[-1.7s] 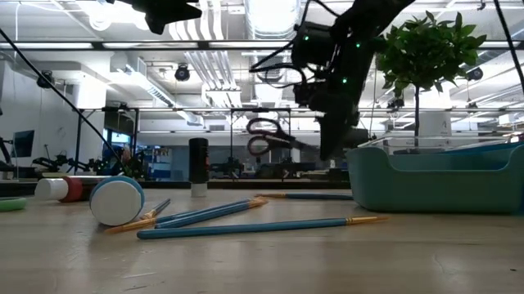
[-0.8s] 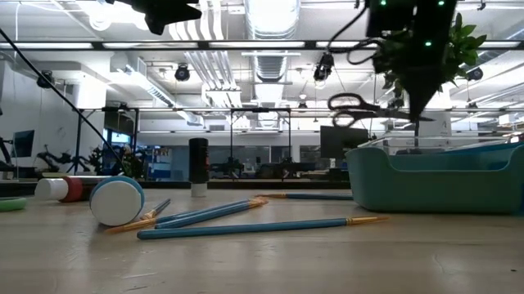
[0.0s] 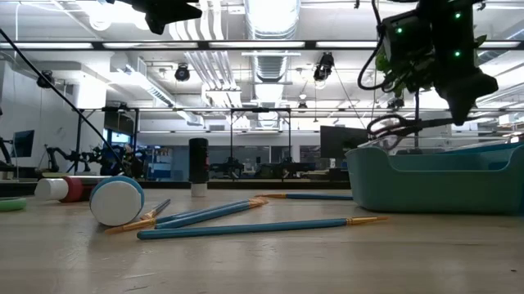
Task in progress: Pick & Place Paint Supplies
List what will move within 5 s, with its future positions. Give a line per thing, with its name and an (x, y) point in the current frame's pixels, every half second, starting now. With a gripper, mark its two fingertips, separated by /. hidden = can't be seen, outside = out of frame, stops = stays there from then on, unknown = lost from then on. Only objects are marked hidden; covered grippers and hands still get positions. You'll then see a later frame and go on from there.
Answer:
robot's left gripper: (202, 14)/outside (202, 14)/outside (202, 14)/outside (202, 14)/outside (202, 14)/outside (202, 15)/(199, 1) (201, 26)/(197, 13) (146, 69)/(137, 49) (30, 113)/outside outside outside
robot's right gripper: (458, 124)/(458, 124) (455, 127)/(455, 127) (456, 128)/(456, 128) (455, 128)/(455, 127) (454, 127)/(452, 121) (439, 115)/(440, 111) (383, 70)/(382, 77) (373, 69)/(371, 76) (371, 66)/(369, 74) stops

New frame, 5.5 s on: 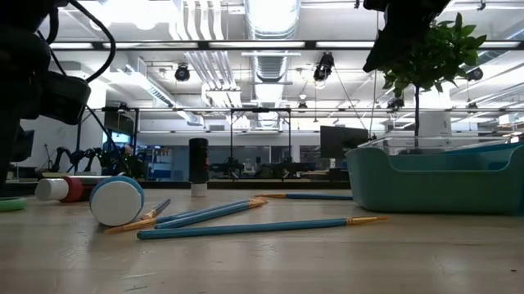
green-handled scissors: (8, 204) (8, 204) (10, 206) (9, 207) (13, 211) (14, 211) (14, 211) (14, 211) (13, 209) (11, 203) (12, 187)

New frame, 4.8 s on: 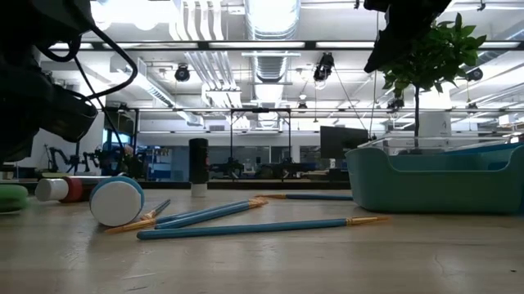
green-handled scissors: (9, 198) (16, 170) (28, 198) (25, 215) (25, 215) (25, 215) (25, 215) (25, 215) (25, 215) (25, 215) (26, 210)
robot's left gripper: outside (13, 188)/(13, 188) (84, 100)/(84, 99) (23, 113)/(23, 112) outside outside outside outside outside outside outside

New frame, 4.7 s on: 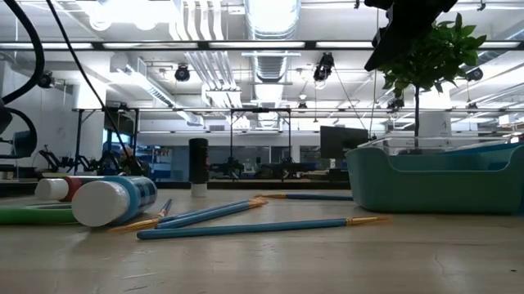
green-handled scissors: (25, 215) (26, 206) (28, 198) (29, 193) (30, 193) (33, 194) (36, 194) (48, 194) (63, 195) (77, 196) (84, 197)
blue paintbrush: (165, 209) (165, 209) (165, 209) (165, 209) (165, 209) (165, 209) (165, 209) (169, 209) (176, 209) (180, 209) (181, 209)
robot's right gripper: (371, 61)/(366, 69) (371, 61)/(366, 69) (371, 61)/(366, 69) (359, 60)/(353, 69) (276, 78)/(269, 98) (204, 102)/(201, 124) (163, 101)/(160, 128) (160, 109)/(157, 135) (136, 131)/(136, 157) (129, 146)/(131, 170) (133, 148)/(136, 170)

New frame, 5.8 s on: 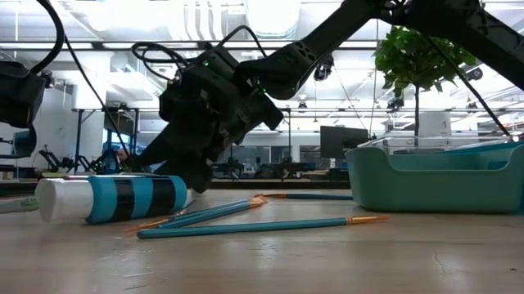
green-handled scissors: (86, 198) (88, 201) (98, 204) (122, 194) (153, 167) (219, 128) (322, 79) (380, 89) (416, 107) (425, 119) (427, 127)
blue paint bottle with white cap: (115, 199) (117, 198) (99, 203) (68, 212) (43, 224) (42, 225) (63, 212) (50, 221) (54, 218) (56, 216) (52, 218)
blue paintbrush: (213, 215) (221, 216) (235, 216) (243, 217) stops
blue paintbrush: (190, 216) (201, 216) (205, 216) stops
blue paintbrush: (185, 209) (204, 210) stops
robot's left gripper: outside outside outside outside (29, 123)/(25, 115) (70, 107)/(66, 100) (119, 87)/(118, 84) (140, 82)/(141, 81) (143, 82)/(145, 80) (143, 82)/(145, 81) (142, 91)/(143, 90)
robot's right gripper: (139, 157)/(141, 181) (136, 156)/(136, 177) (140, 190)/(140, 192) (146, 180)/(146, 181) (174, 172)/(173, 173) (235, 87)/(235, 88) (337, 69)/(337, 70) (398, 74)/(398, 74) (434, 92)/(434, 91) (436, 97)/(436, 97) (436, 109)/(436, 108)

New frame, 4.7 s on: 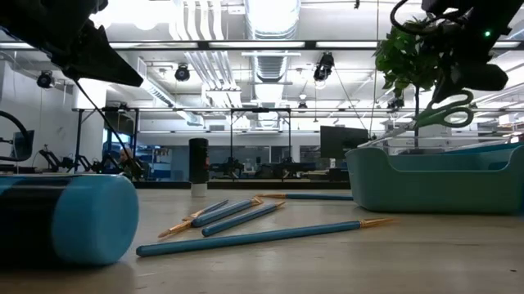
green-handled scissors: (424, 120) (430, 134) (426, 132) hidden hidden hidden hidden hidden hidden hidden hidden
blue paint bottle with white cap: (49, 220) (54, 217) (60, 214) (51, 219) (58, 215) stops
robot's left gripper: (143, 84)/(144, 82) (142, 94)/(143, 93) (143, 93)/(144, 91) (143, 93)/(144, 91) (142, 93)/(143, 92) (142, 94)/(143, 93) (143, 90)/(144, 90) (139, 99)/(140, 98) (44, 163)/(43, 159) (48, 180)/(51, 178) (51, 179)/(53, 177)
robot's right gripper: (434, 101)/(434, 100) (438, 114)/(438, 113) (436, 110)/(434, 107) (433, 107)/(429, 96) (401, 74)/(403, 69) (389, 69)/(387, 71) (380, 43)/(374, 52) (398, 12)/(388, 27) outside/(383, 16) outside/(380, 9) outside/(380, 8)

